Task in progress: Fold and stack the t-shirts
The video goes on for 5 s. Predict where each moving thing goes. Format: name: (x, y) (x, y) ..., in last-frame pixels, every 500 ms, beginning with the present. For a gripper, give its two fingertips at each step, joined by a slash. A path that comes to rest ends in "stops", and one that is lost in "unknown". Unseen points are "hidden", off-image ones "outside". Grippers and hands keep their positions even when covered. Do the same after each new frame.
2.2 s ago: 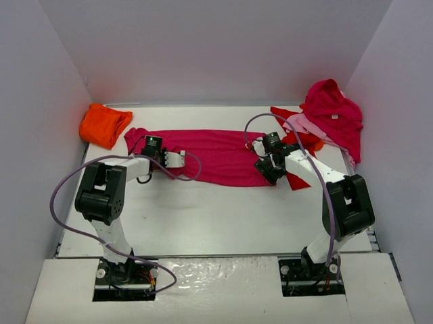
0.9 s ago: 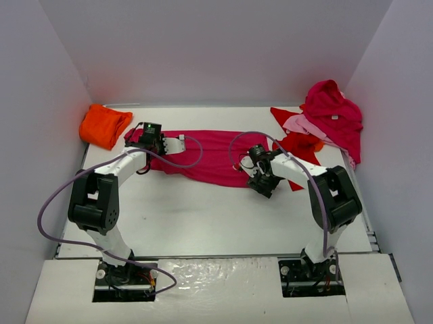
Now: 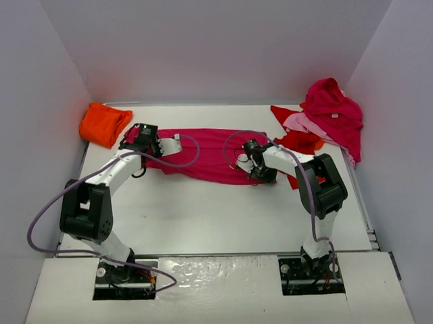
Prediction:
magenta t-shirt: (205, 155) (202, 167) (201, 158) (200, 153) (200, 151) (197, 149) (197, 150) (198, 150) (200, 152) (195, 162) (192, 166)
left gripper: (154, 159)/(154, 155) (144, 181)/(144, 178) (151, 151)/(150, 148) (156, 131)/(154, 128) (158, 126)/(156, 124) (149, 124)/(146, 122) (143, 130)/(137, 127) (154, 155)/(147, 151) (156, 162)/(151, 160) (142, 157)/(138, 155) (131, 152)/(126, 149)
right gripper: (272, 182)/(264, 179) (277, 195)/(272, 193) (275, 171)/(270, 168) (273, 154)/(269, 151) (274, 148)/(270, 146) (269, 150)/(259, 144) (270, 145)/(254, 134) (269, 147)/(255, 136) (266, 161)/(259, 157) (257, 193)/(255, 188) (264, 178)/(257, 172)

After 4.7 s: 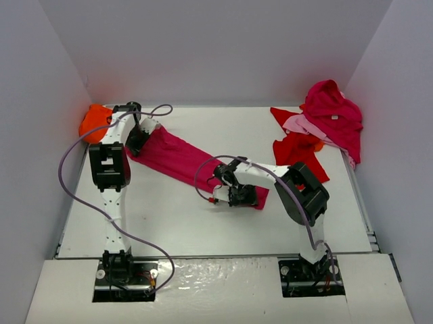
magenta t-shirt: (193, 167) (192, 166) (193, 165) (190, 175) (193, 179) (191, 178) (192, 178) (194, 178) (196, 174) (201, 169) (201, 169)
left gripper: (137, 155)/(133, 153) (128, 150)/(123, 147) (128, 158)/(124, 155) (144, 148)/(141, 146) (156, 144)/(153, 142) (155, 132)/(149, 130) (152, 131)/(146, 129) (166, 151)/(162, 149) (186, 142)/(181, 140) (198, 140)/(193, 138) (195, 170)/(192, 165)
right gripper: (254, 205)/(252, 198) (270, 165)/(259, 159) (263, 179)/(248, 172) (250, 206)/(249, 200) (241, 228)/(239, 222) (235, 229)/(228, 219) (257, 179)/(237, 171) (265, 178)/(245, 169) (259, 182)/(239, 173) (256, 189)/(236, 181) (264, 182)/(245, 171)

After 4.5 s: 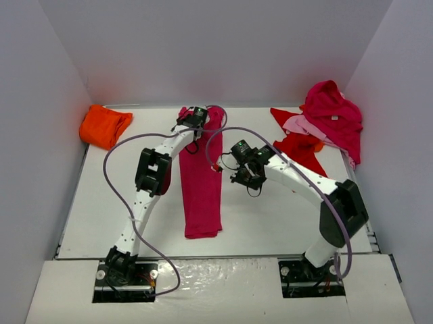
magenta t-shirt: (201, 169) (201, 169) (201, 169) (201, 169) (201, 169) (201, 169) (201, 169) (200, 175) (198, 181) (198, 179) (199, 169)
left gripper: (198, 140)/(193, 138) (195, 170)/(192, 165) (192, 200)/(190, 193) (189, 230)/(189, 221) (189, 241)/(189, 228) (192, 242)/(192, 229) (194, 235)/(194, 229) (190, 234)/(190, 230) (185, 234)/(185, 230) (184, 226)/(185, 222) (192, 192)/(193, 188)
right gripper: (256, 189)/(236, 181) (264, 182)/(245, 171) (272, 176)/(255, 161) (280, 169)/(264, 151) (281, 168)/(265, 150) (283, 166)/(266, 146) (283, 165)/(267, 145) (283, 165)/(267, 144) (283, 166)/(266, 145) (282, 168)/(265, 147) (281, 169)/(263, 148)

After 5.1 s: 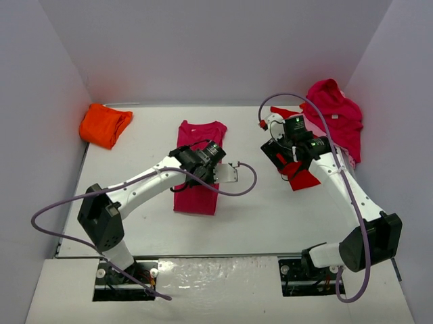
magenta t-shirt: (199, 167) (199, 165) (199, 163) (199, 162) (199, 162) (199, 162) (199, 164) (199, 189) (198, 188) (198, 183) (199, 180)
left gripper: (195, 184)/(195, 180) (198, 177)/(198, 172) (202, 169)/(202, 165) (199, 178)/(199, 172) (192, 195)/(193, 185) (186, 212)/(186, 198) (191, 210)/(192, 203) (191, 226)/(192, 222) (188, 202)/(188, 198) (189, 182)/(190, 176) (194, 171)/(194, 162)
right gripper: (281, 169)/(263, 148) (281, 169)/(264, 148) (282, 169)/(264, 149) (268, 165)/(251, 146) (247, 159)/(230, 142) (226, 153)/(209, 137) (227, 159)/(210, 142) (239, 157)/(218, 140) (244, 156)/(223, 138) (249, 153)/(228, 134) (255, 149)/(236, 129)

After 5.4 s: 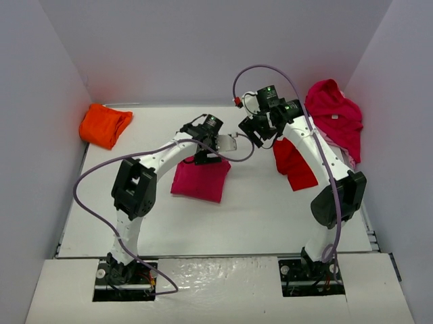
magenta t-shirt: (200, 178) (200, 178) (201, 179) (200, 179) (200, 179) (200, 179) (204, 178) (209, 170) (190, 159) (159, 150) (128, 140)
left gripper: (198, 163)/(198, 152) (177, 155)/(165, 145) (192, 181)/(177, 173) (188, 179)/(174, 176) (186, 184)/(173, 183) (184, 189)/(172, 191) (188, 189)/(176, 190) (188, 176)/(181, 173) (171, 156)/(164, 154) (145, 141)/(135, 139) (120, 125)/(106, 125)
right gripper: (260, 146)/(241, 126) (274, 150)/(258, 126) (275, 158)/(259, 133) (275, 159)/(258, 134) (275, 158)/(258, 134) (275, 158)/(258, 133) (274, 158)/(258, 134) (273, 159)/(257, 136) (274, 159)/(258, 135) (275, 159)/(260, 135) (277, 158)/(262, 134)

